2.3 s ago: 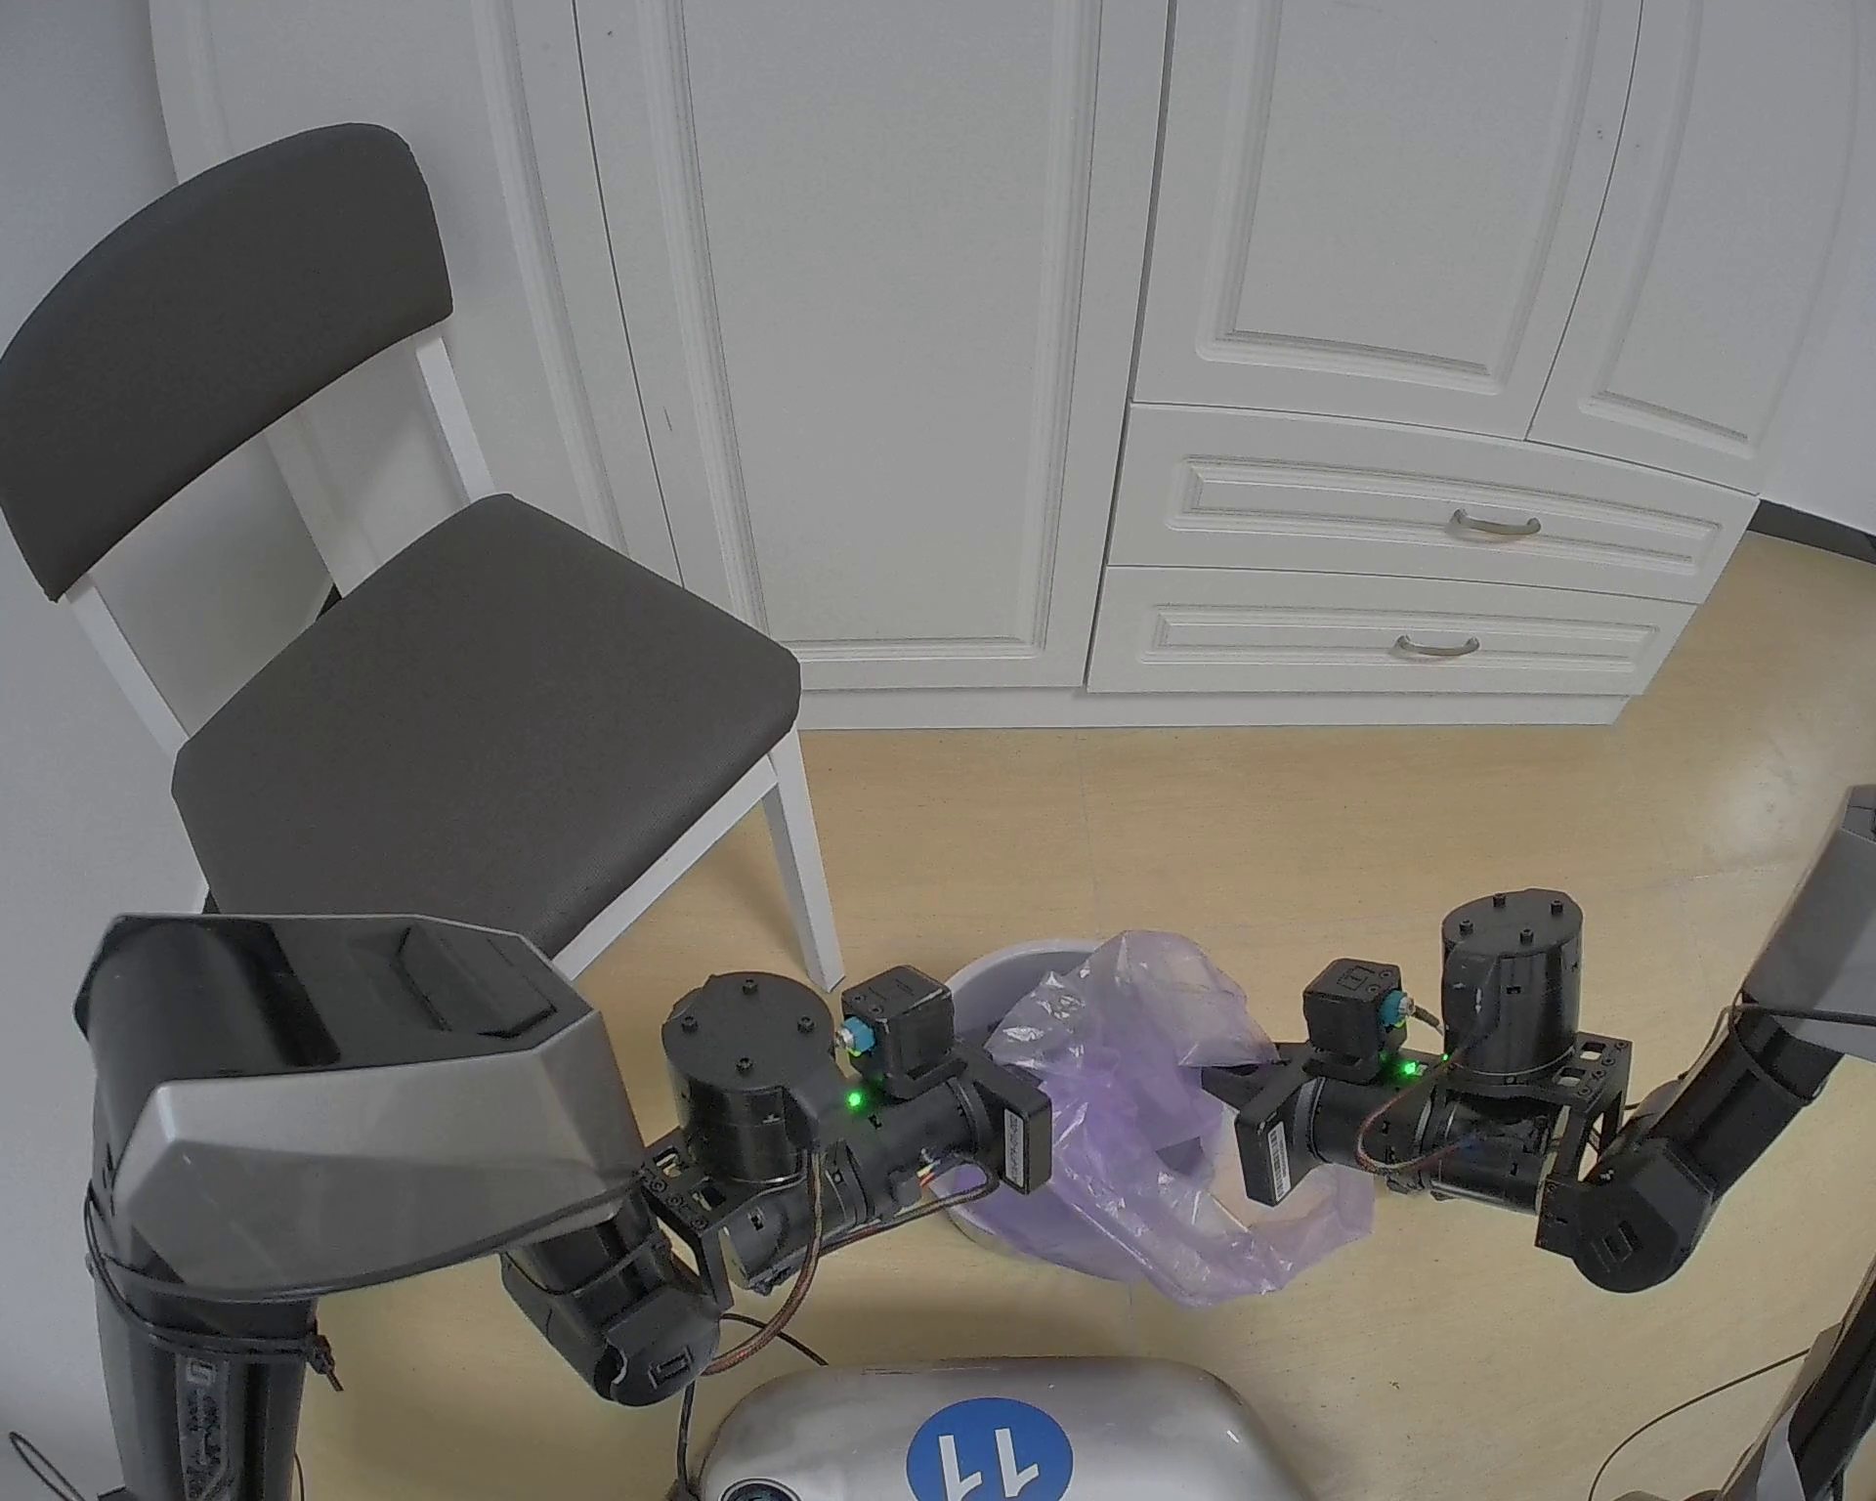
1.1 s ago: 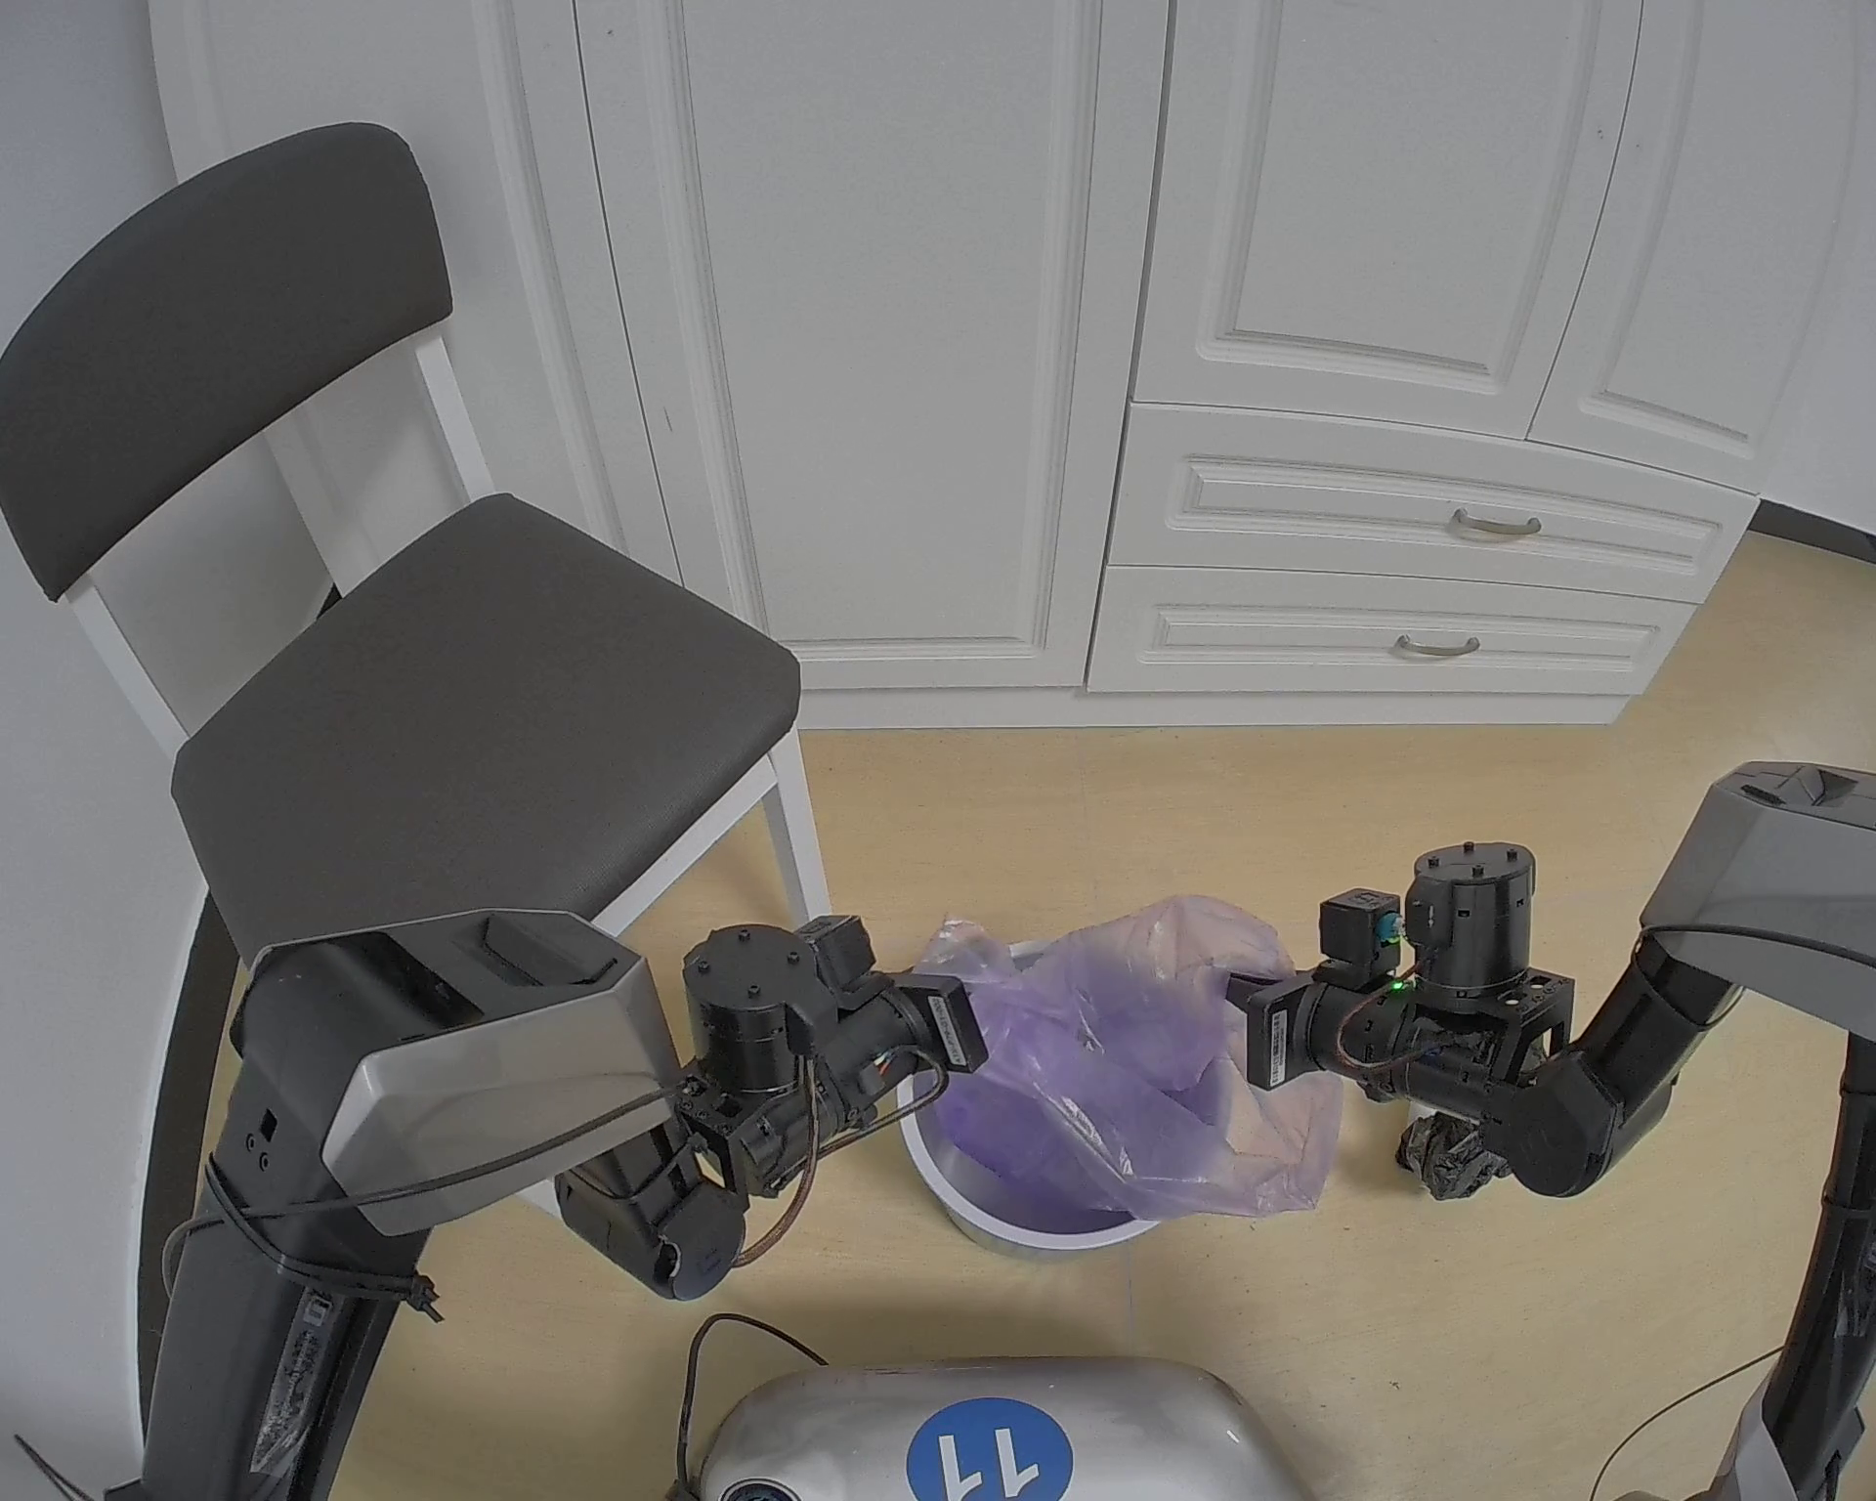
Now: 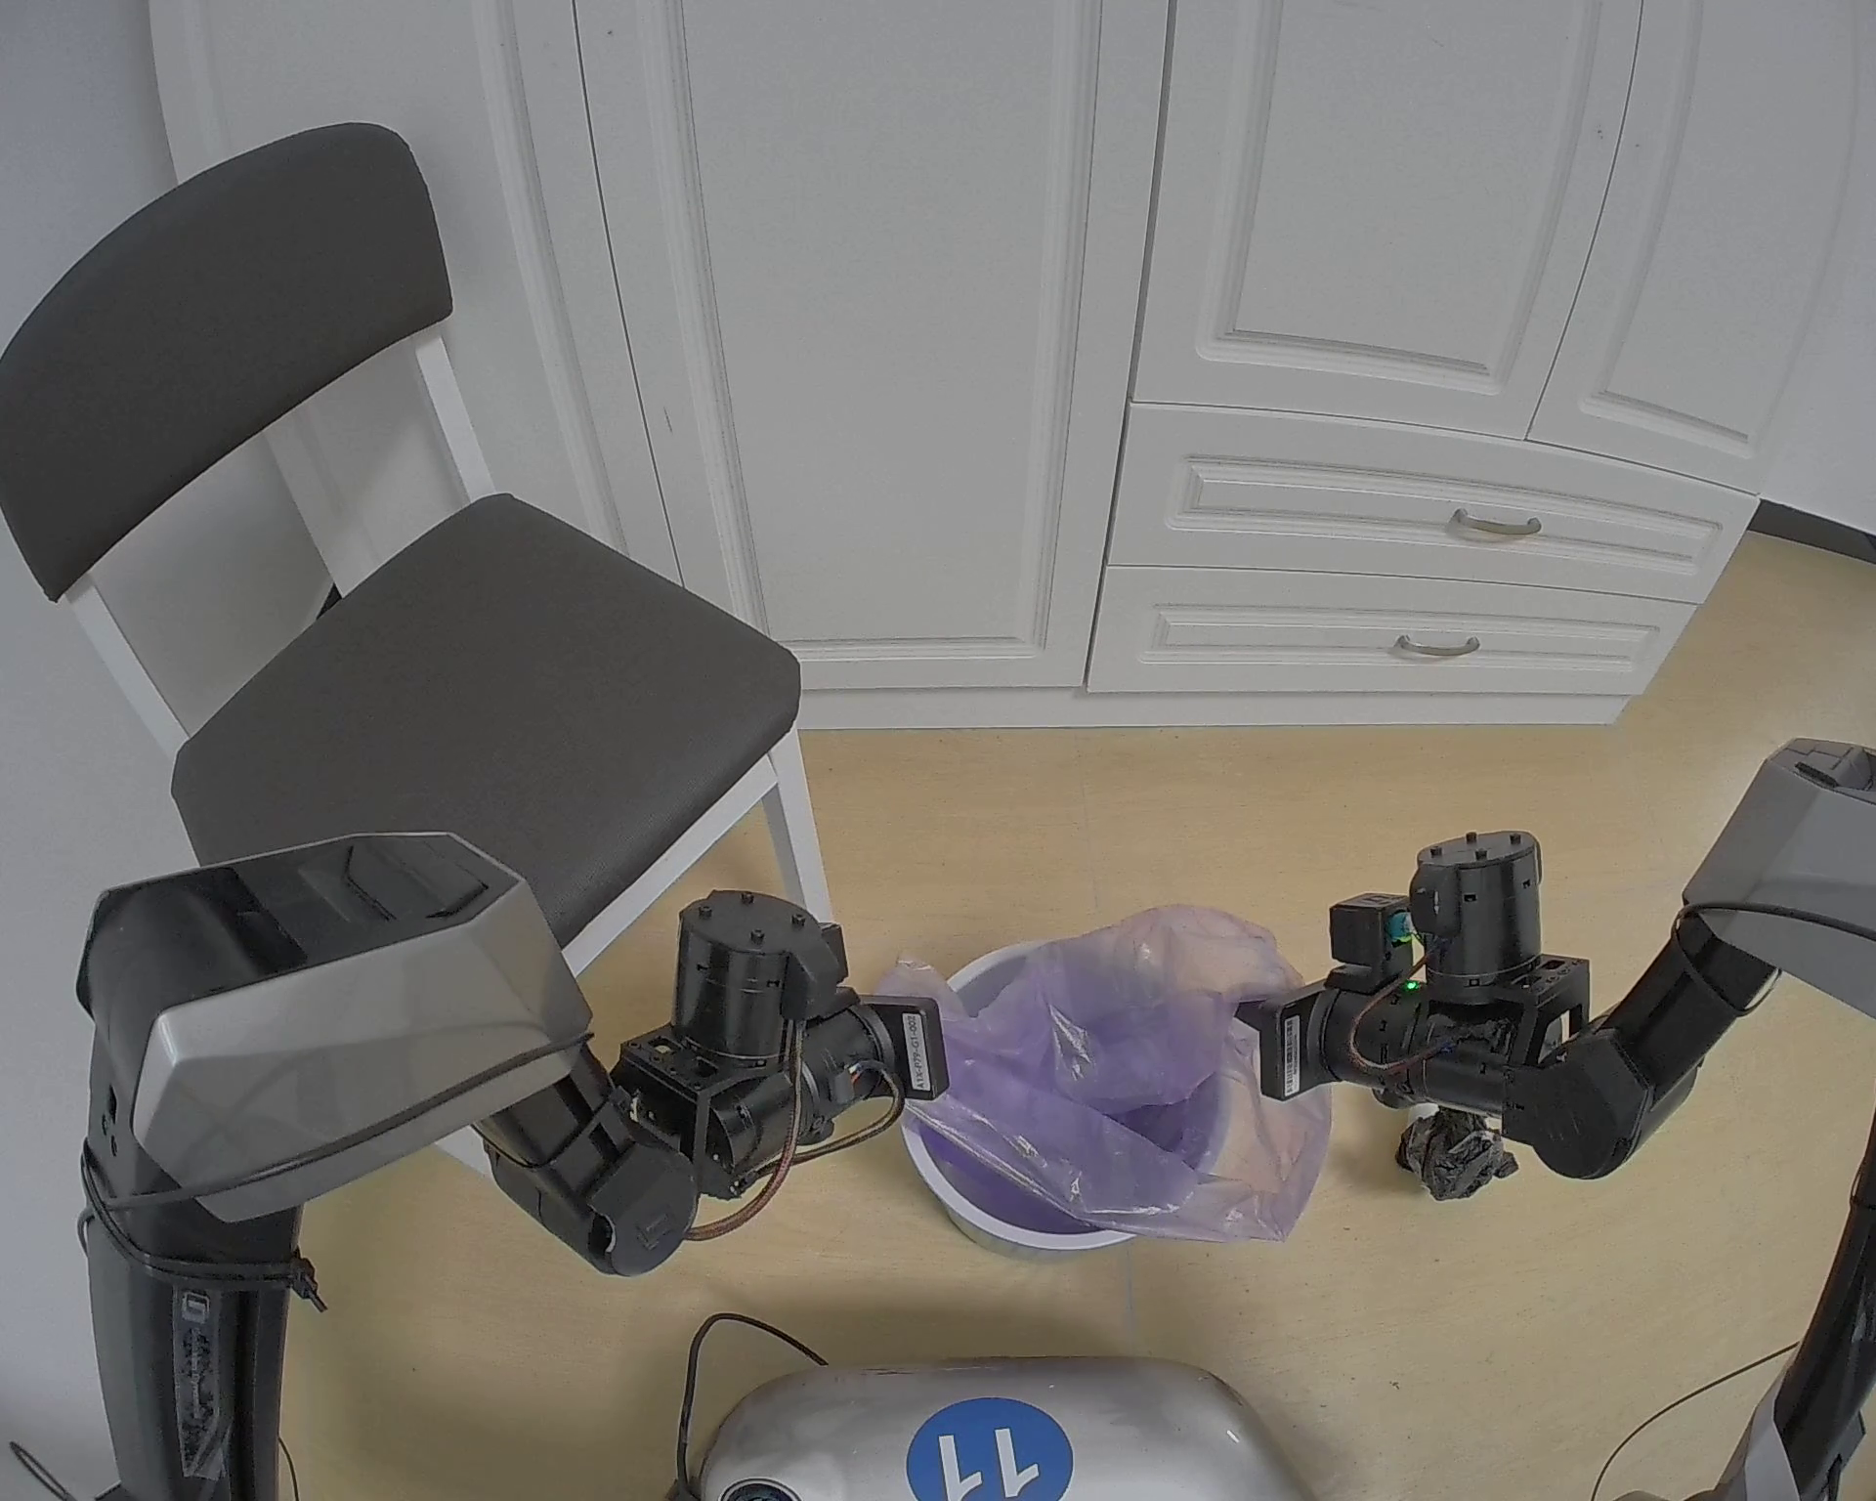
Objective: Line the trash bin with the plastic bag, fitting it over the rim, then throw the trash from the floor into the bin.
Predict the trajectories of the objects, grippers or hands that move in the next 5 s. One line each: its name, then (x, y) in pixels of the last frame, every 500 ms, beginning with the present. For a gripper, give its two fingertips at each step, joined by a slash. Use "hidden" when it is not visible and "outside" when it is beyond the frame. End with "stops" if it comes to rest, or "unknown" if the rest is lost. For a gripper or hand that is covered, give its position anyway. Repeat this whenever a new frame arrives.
robot's left gripper: (922, 1002)/(930, 1002) (916, 990)/(923, 991) (920, 1001)/(928, 1002) (903, 996)/(912, 997) (870, 1012)/(878, 1013) (859, 1007)/(868, 1008) (847, 1003)/(856, 1004) (823, 996)/(832, 997) stops
robot's right gripper: (1235, 1003)/(1242, 1000) (1248, 1001)/(1254, 999) (1245, 1011)/(1251, 1009) (1243, 1013)/(1250, 1012) (1256, 1011)/(1263, 1010) (1270, 1015)/(1276, 1014) (1328, 1013)/(1335, 1011) (1355, 1014)/(1362, 1012) (1354, 1006)/(1361, 1004) (1351, 1015)/(1358, 1014) (1339, 999)/(1345, 999)

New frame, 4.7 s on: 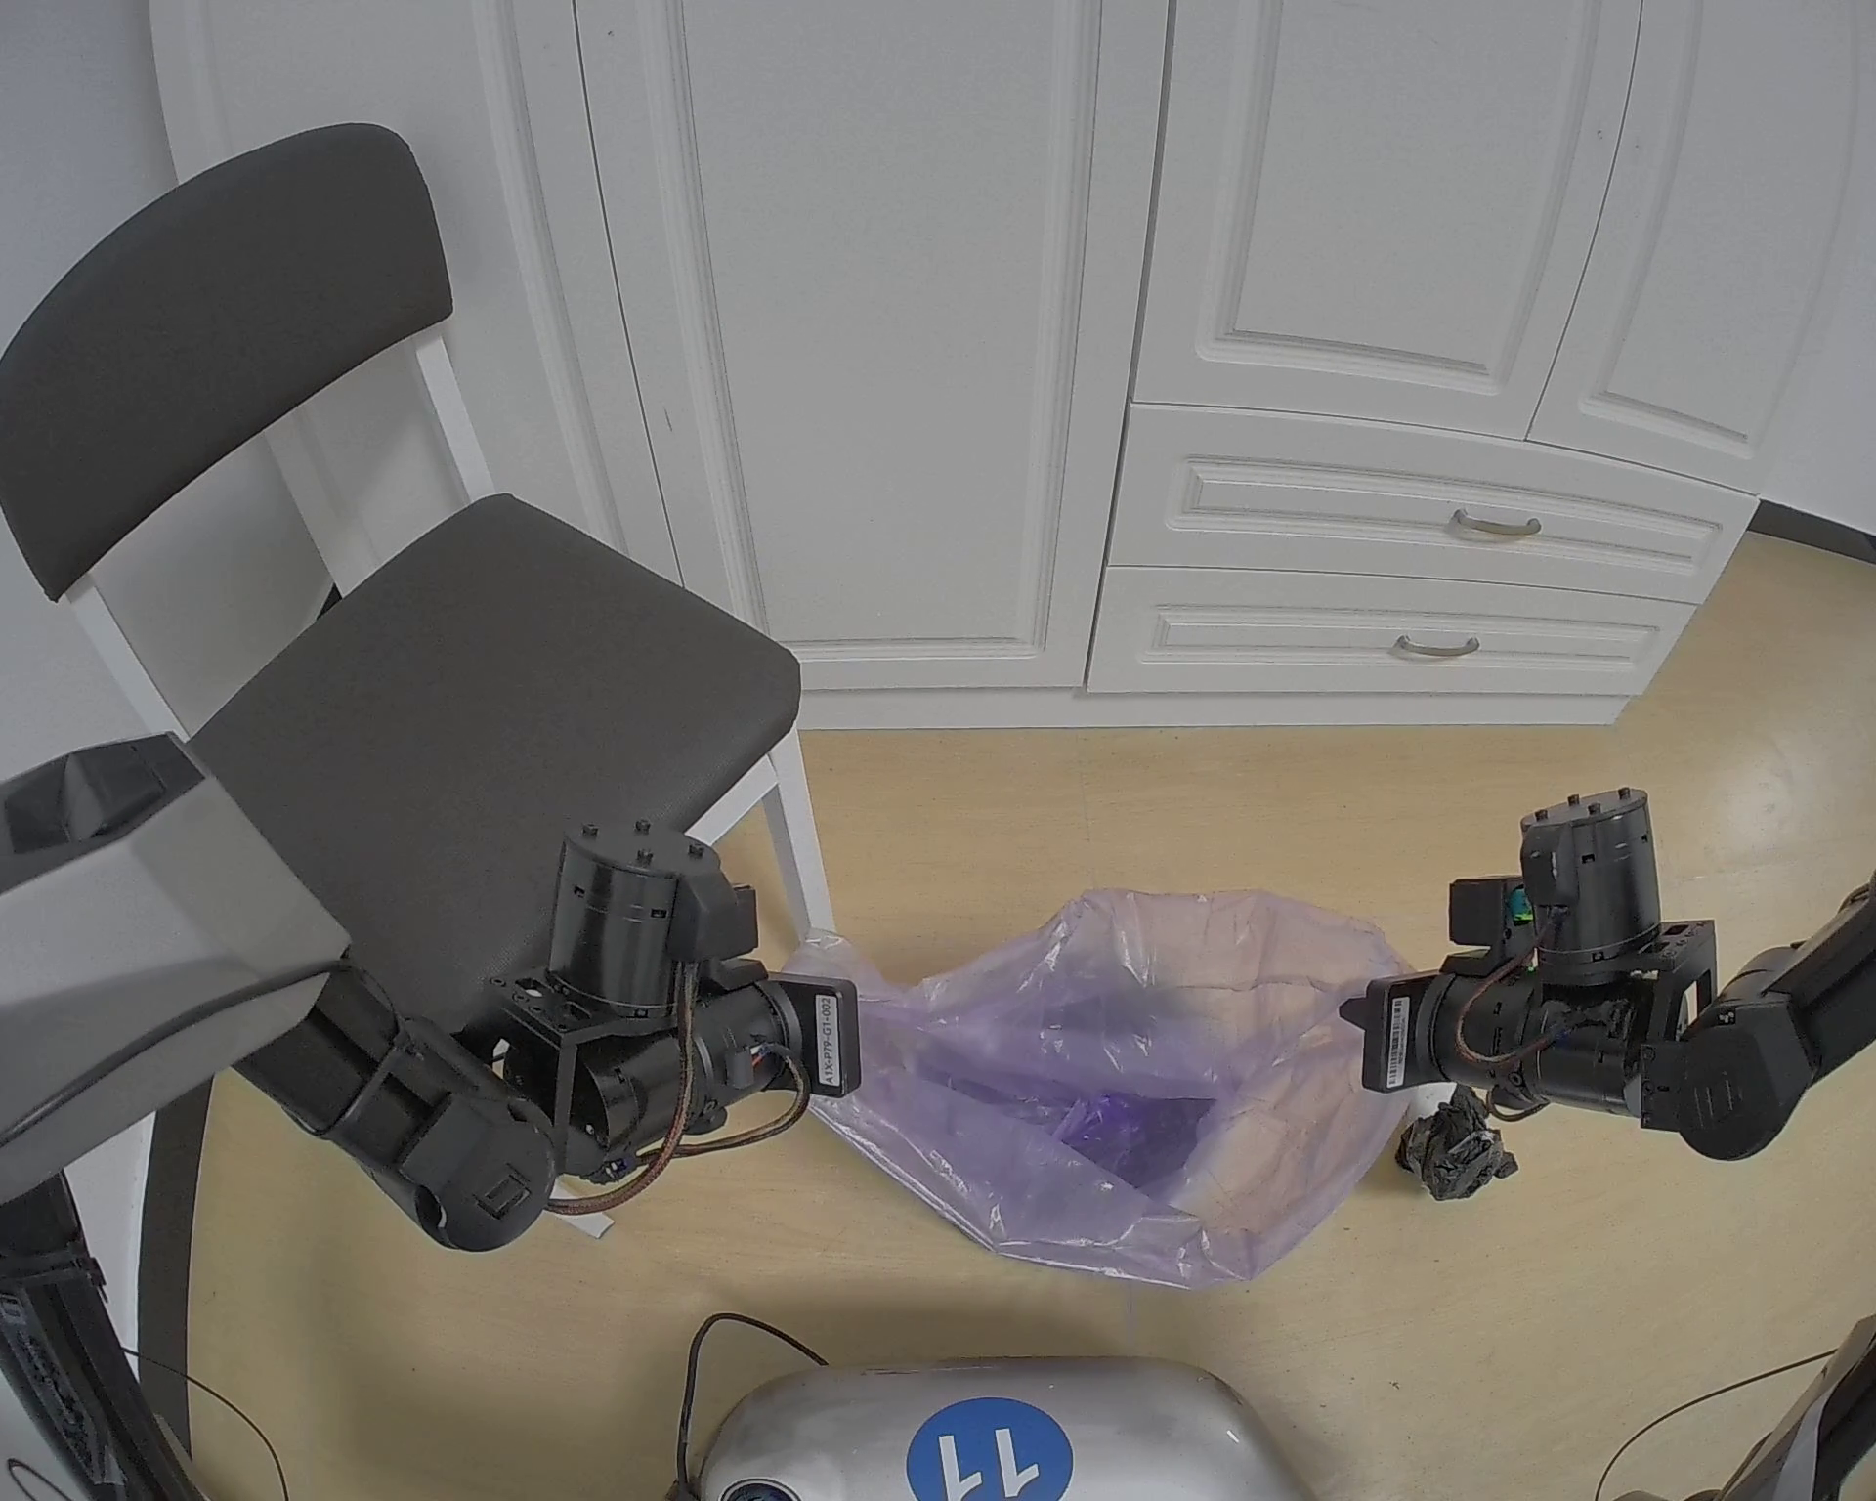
purple plastic bag: (1120, 1088) (1076, 1078) (1039, 1099) (1030, 1114) (1041, 1130) (1058, 1163) (1056, 1151) stops
robot's left gripper: (834, 994)/(843, 995) (807, 988)/(815, 988) (804, 1017)/(812, 1017) (828, 1033)/(835, 1032) (807, 1085)/(815, 1087) (811, 1150)/(818, 1153) (813, 1152)/(820, 1154) (813, 1093)/(820, 1094) stops
robot's right gripper: (1347, 1007)/(1354, 1005) (1287, 989)/(1293, 989) (1169, 1003)/(1174, 1004) (1130, 1055)/(1135, 1056) (1259, 1071)/(1265, 1070) (1321, 1145)/(1328, 1141) (1284, 1177)/(1291, 1174) (1276, 1159)/(1282, 1157) (1288, 1163)/(1294, 1160) (1288, 1160)/(1324, 1146) (1257, 1156)/(1366, 1108)

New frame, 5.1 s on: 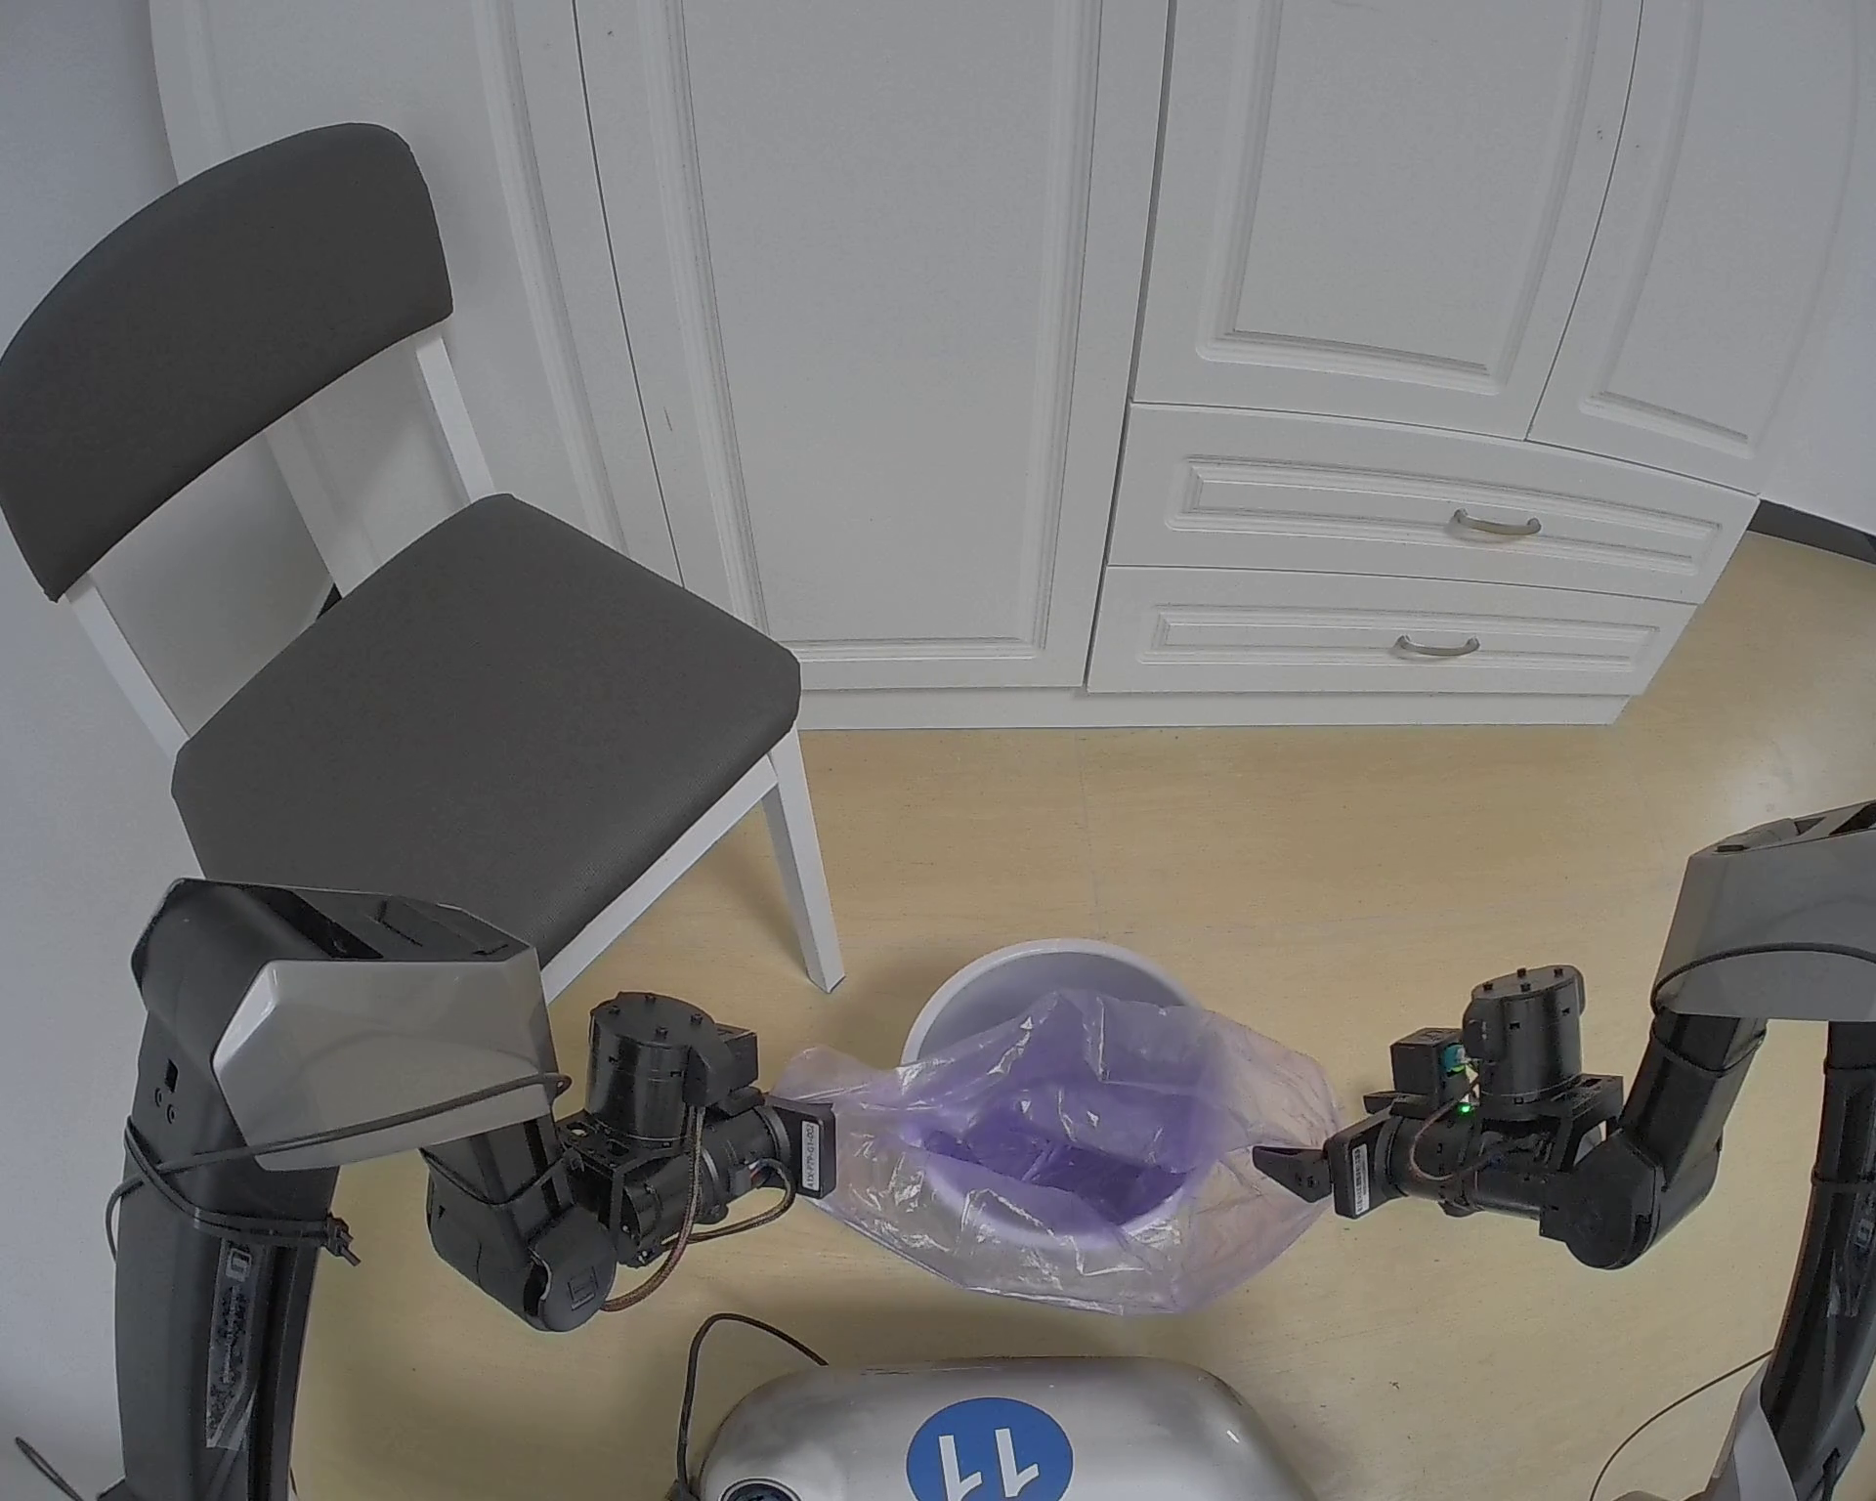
robot's left gripper: (820, 1099)/(827, 1101) (816, 1091)/(823, 1093) (806, 1091)/(813, 1092) (762, 1096)/(852, 1114) (727, 1092)/(854, 1131) (704, 1090)/(839, 1151) (702, 1040)/(845, 1111) (714, 1017)/(862, 1094) (710, 989)/(861, 1068) (712, 999)/(863, 1081) (720, 1002)/(869, 1085)
robot's right gripper: (1261, 1154)/(1367, 1105) (1288, 1173)/(1364, 1111) (1302, 1198)/(1351, 1153) (1254, 1057)/(1330, 1018) (1268, 936)/(1387, 902) (1274, 953)/(1401, 907) (1289, 1004)/(1415, 951) (1253, 965)/(1373, 904) (1175, 993)/(1277, 914) (1136, 1065)/(1231, 988) (1129, 1054)/(1157, 1031)

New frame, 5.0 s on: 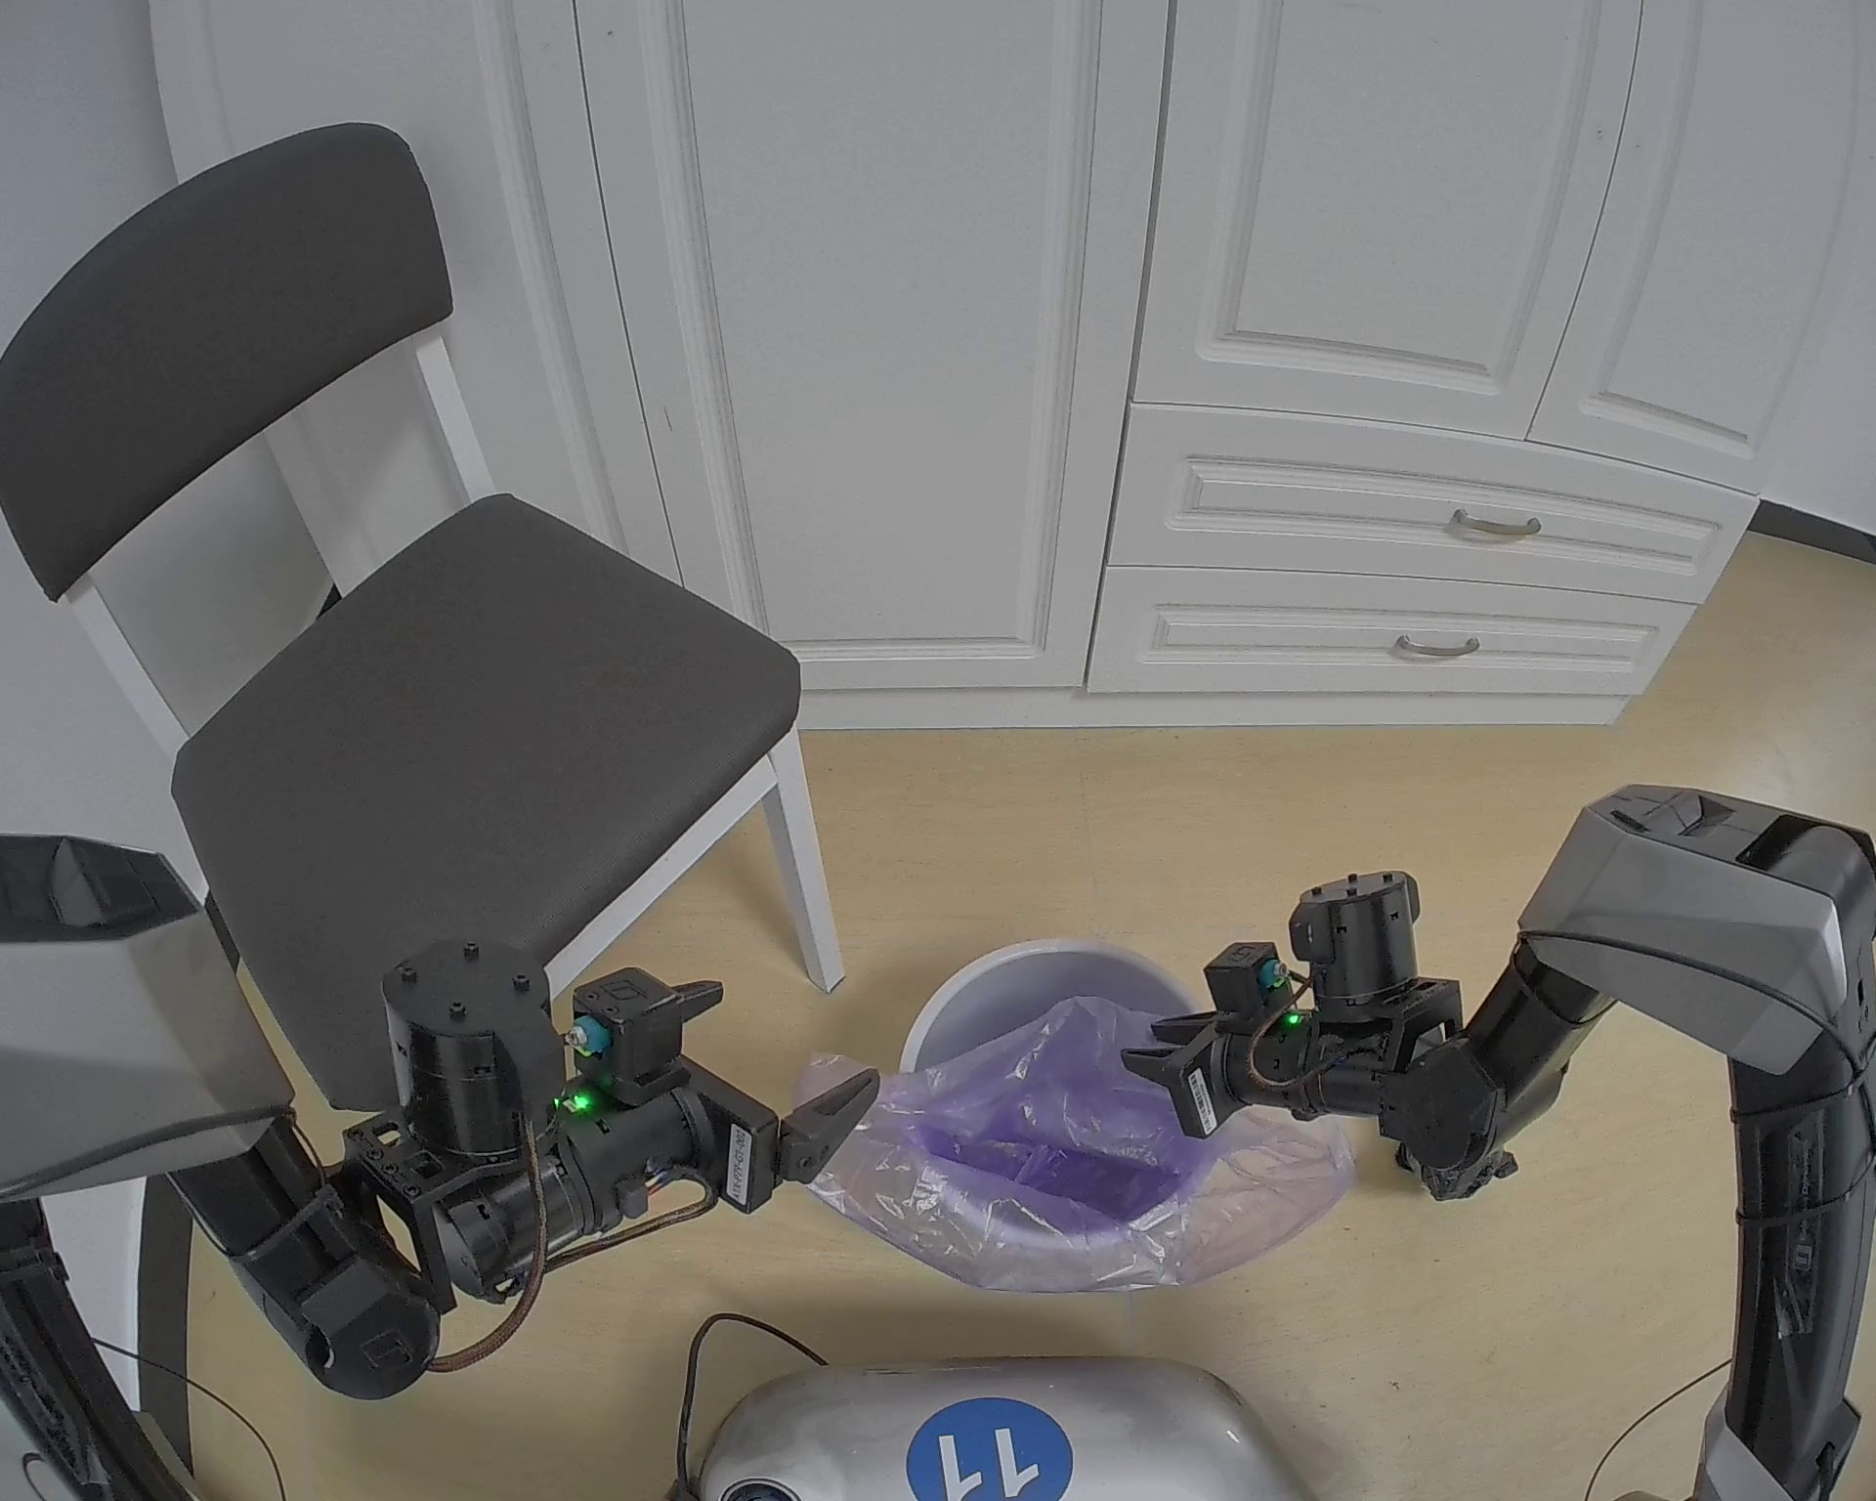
purple plastic bag: (1076, 1143) (1076, 1143) (1076, 1143) (1076, 1140) (1073, 1117) (1068, 1078) stops
robot's left gripper: (720, 1002)/(869, 1085) (722, 1011)/(870, 1095) (725, 1020)/(872, 1103) (734, 1034)/(878, 1118) (734, 1026)/(880, 1110) (742, 1011)/(888, 1093) (755, 1022)/(899, 1103) (807, 1011)/(957, 1072) (880, 970)/(1024, 1016) (853, 934)/(986, 964) (814, 914)/(937, 927)
robot's right gripper: (1129, 1054)/(1157, 1031) (1137, 952)/(1142, 950) (1097, 1019)/(1168, 977) (1082, 1050)/(1151, 1009) (1117, 961)/(1123, 959) (1112, 869)/(1118, 867) (1115, 849)/(1150, 840) (1115, 876)/(1229, 844) (1173, 982)/(1286, 927) (1215, 1017)/(1324, 969) (1238, 972)/(1343, 941)

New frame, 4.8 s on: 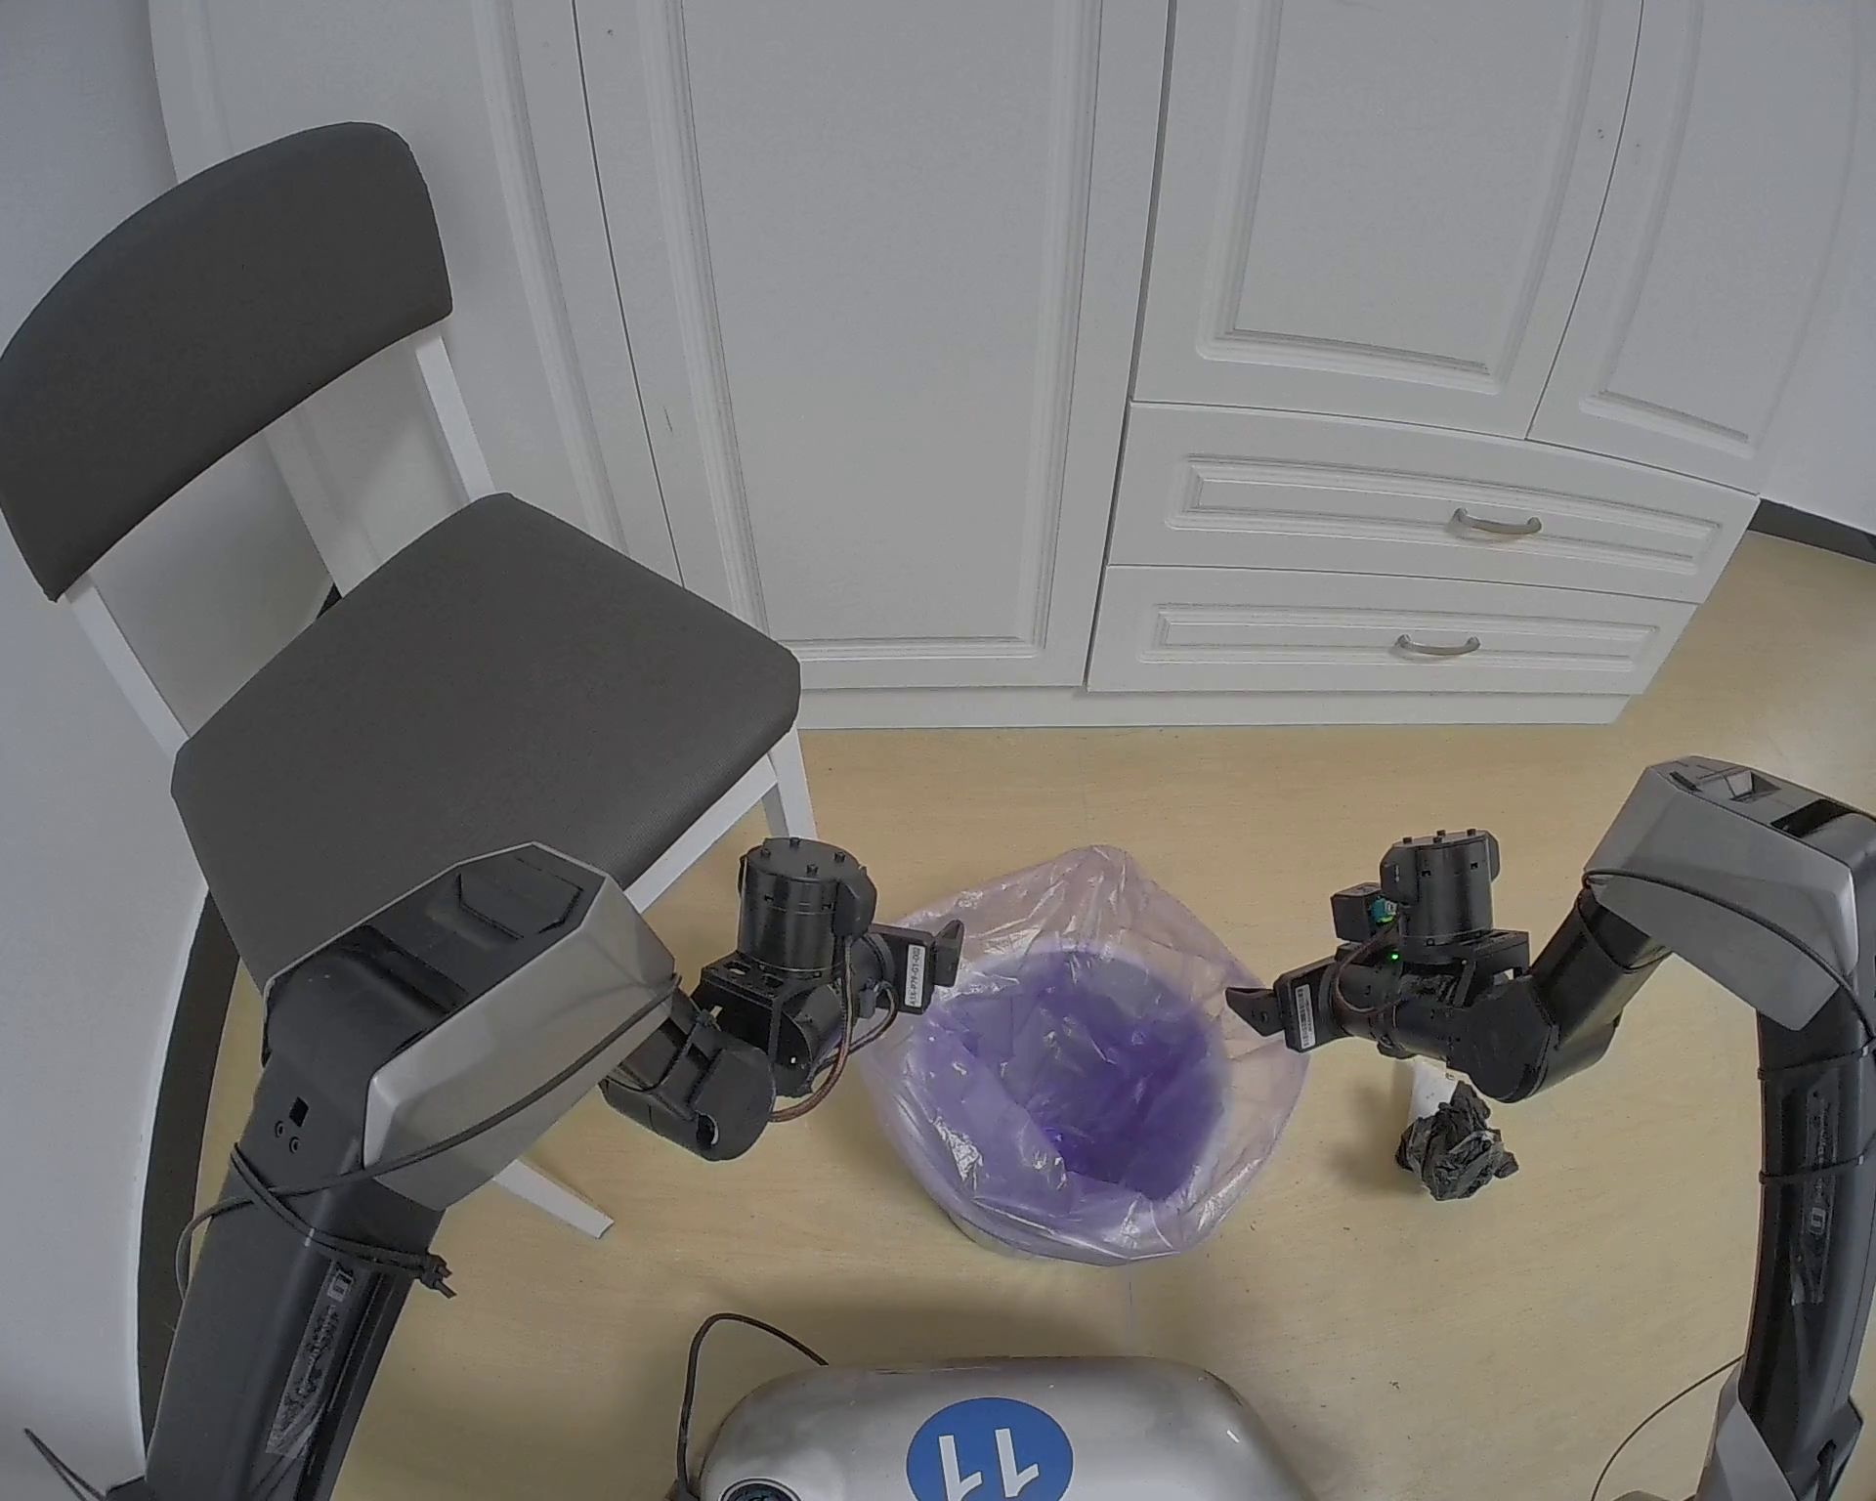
purple plastic bag: (1082, 1061) (1071, 1077) (1060, 1093) (1056, 1098) (1054, 1102) (1051, 1105) (1048, 1108) (1042, 1108) (1042, 1108) (1055, 1108) (1063, 1106)
robot's left gripper: (826, 913)/(952, 933) (801, 936)/(921, 944) (770, 980)/(890, 991) (759, 948)/(888, 962) (758, 999)/(891, 1024) (806, 1021)/(942, 1059) (857, 1029)/(993, 1075) (856, 1012)/(990, 1059) (833, 1043)/(964, 1093) (782, 1112)/(920, 1160) (775, 1148)/(911, 1190)
robot's right gripper: (1235, 994)/(1341, 954) (1231, 988)/(1332, 962) (1247, 1038)/(1347, 1004) (1250, 1019)/(1355, 970) (1255, 1169)/(1342, 1077) (1145, 1250)/(1232, 1148) (1048, 1336)/(1128, 1219) (1108, 1203)/(1206, 1087) (1136, 1169)/(1234, 1061) (1087, 1149)/(1190, 1048) (1098, 1243)/(1186, 1131)

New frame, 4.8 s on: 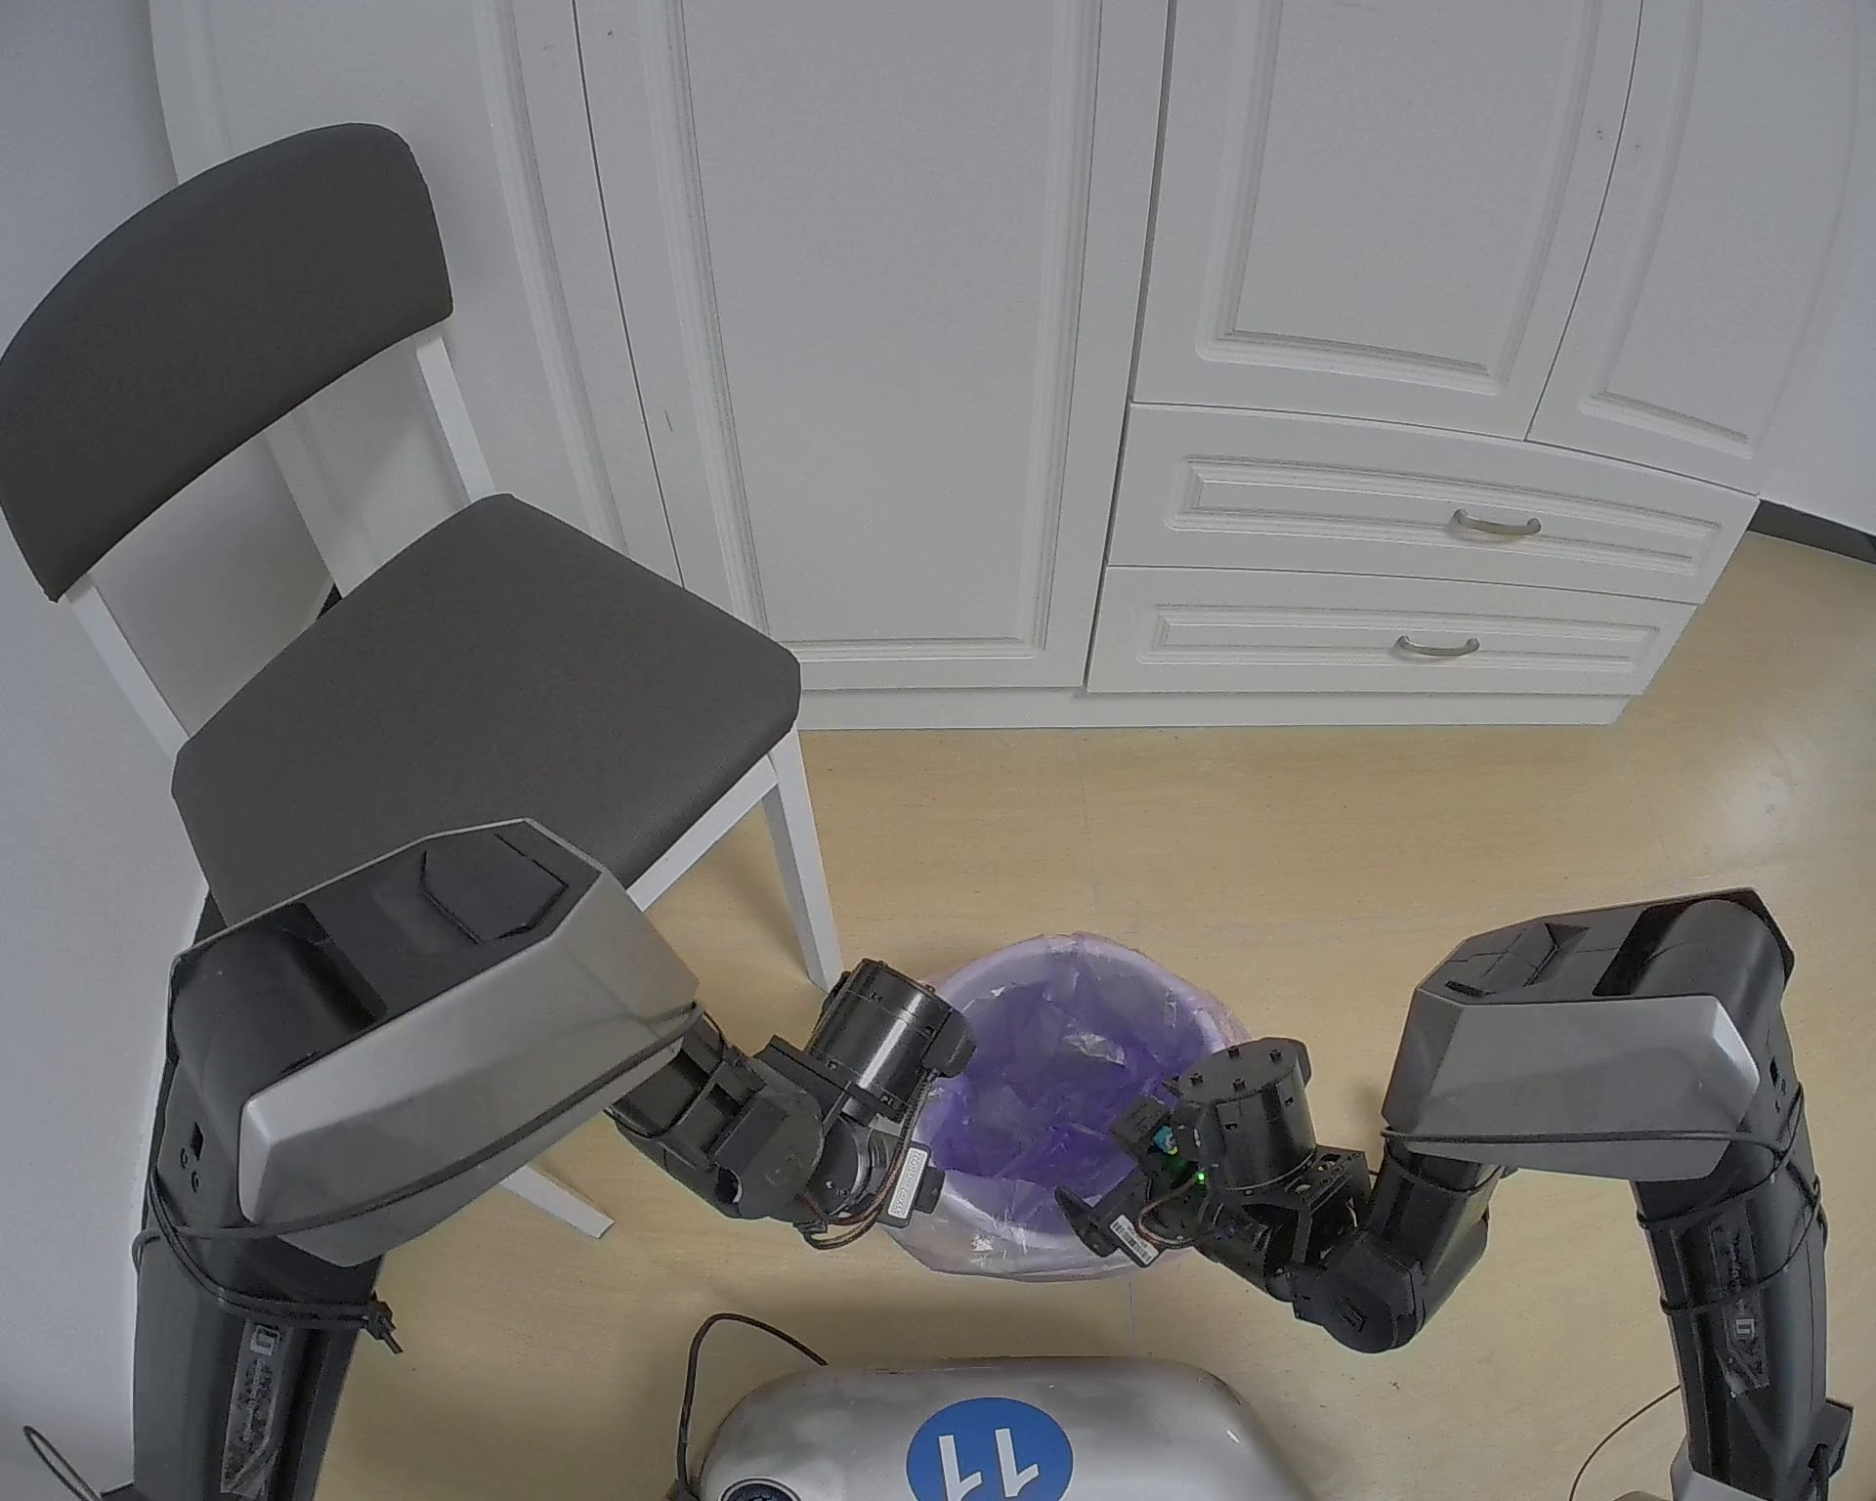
robot's left gripper: (774, 1142)/(911, 1186) (772, 1135)/(906, 1172) (734, 1149)/(876, 1187) (679, 1109)/(835, 1156) (718, 1032)/(874, 1070) (765, 1043)/(904, 1073) (747, 1075)/(876, 1098) (760, 1055)/(884, 1075) (772, 1067)/(894, 1086) stops
robot's right gripper: (1067, 1189)/(1168, 1087) (1115, 1263)/(1200, 1146) (1206, 1178)/(1305, 1058) (1321, 1096)/(1439, 1017) (1355, 1082)/(1471, 1016) (1320, 1079)/(1424, 1026) (1252, 1106)/(1346, 1063) (1223, 1013)/(1308, 982) (1211, 1009)/(1296, 979) (1190, 971)/(1278, 954) (1193, 1011)/(1280, 994)

